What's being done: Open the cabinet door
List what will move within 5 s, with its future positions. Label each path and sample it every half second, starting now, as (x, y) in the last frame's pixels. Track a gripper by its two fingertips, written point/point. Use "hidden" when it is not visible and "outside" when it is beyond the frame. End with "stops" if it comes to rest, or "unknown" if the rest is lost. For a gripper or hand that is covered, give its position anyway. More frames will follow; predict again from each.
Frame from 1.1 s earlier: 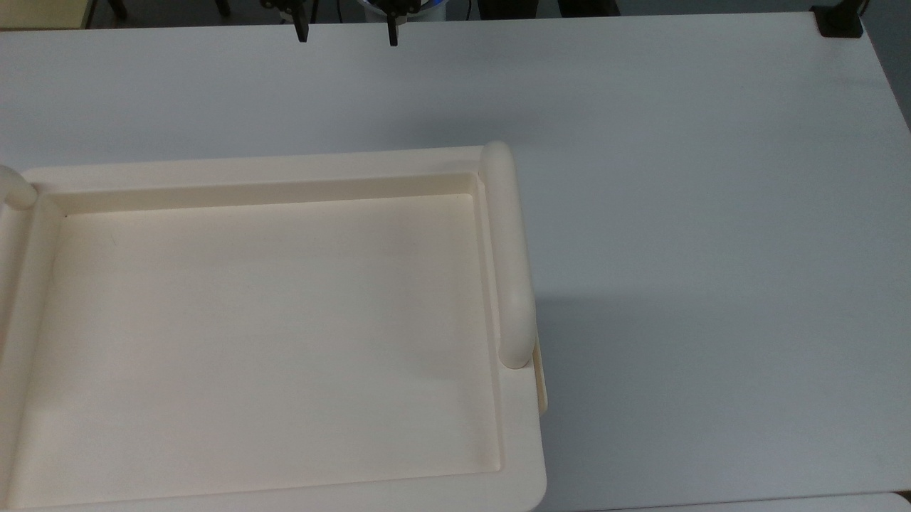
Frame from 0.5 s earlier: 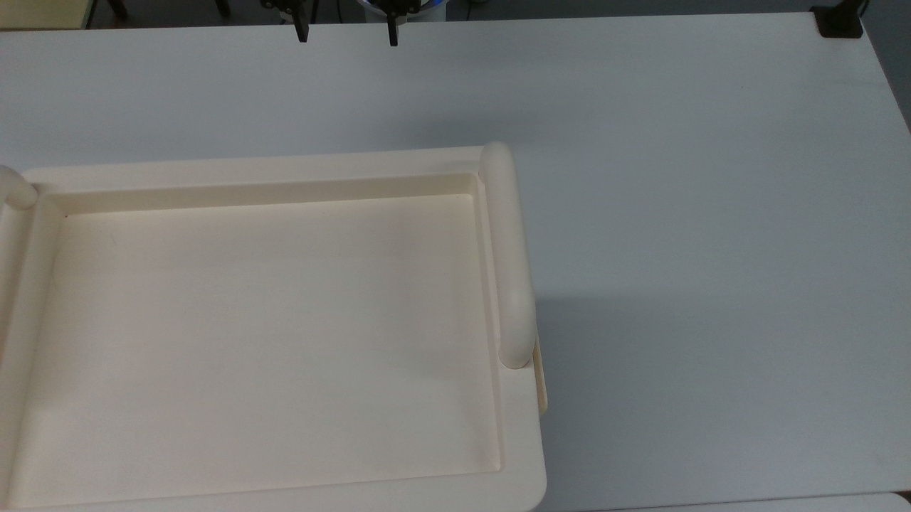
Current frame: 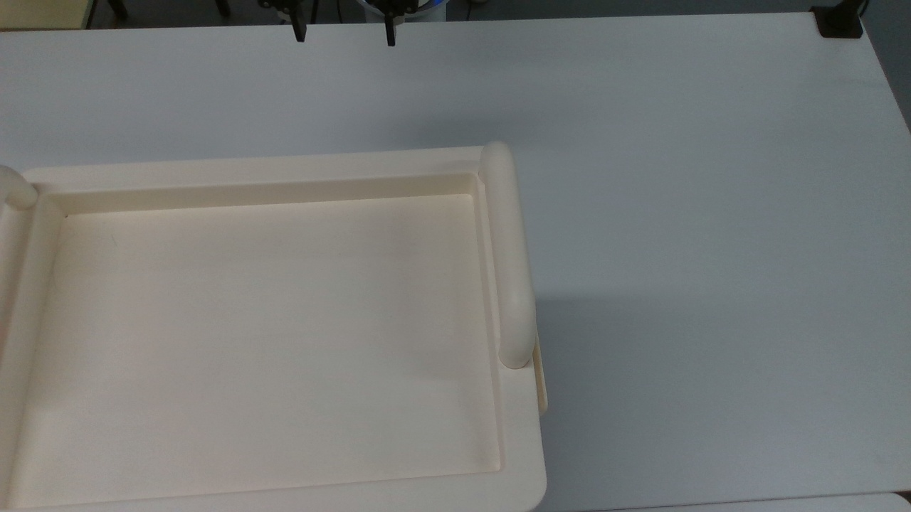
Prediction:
gripper: (310, 39)/(390, 42) (279, 41)/(361, 42) (266, 51)/(352, 51) (286, 76)/(353, 71) (338, 95)/(386, 90) (381, 152)/(431, 146) (395, 173)/(444, 167) (417, 202)/(466, 196) (419, 206)/(456, 203) (424, 206)/(439, 205) (422, 205)/(437, 204)

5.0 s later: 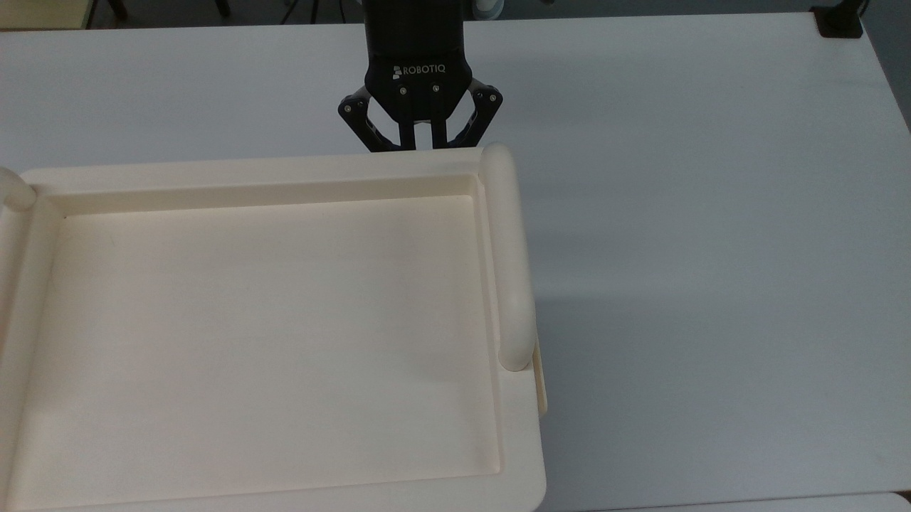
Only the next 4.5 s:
cream cabinet door: hidden hidden (283, 182) (250, 147) (212, 129) (183, 120) (168, 117) stops
gripper: (422, 205)/(437, 203) (414, 164)/(429, 162) (384, 114)/(402, 113) (251, 32)/(329, 29) outside outside outside outside (306, 20)/(387, 15) (304, 20)/(385, 15)

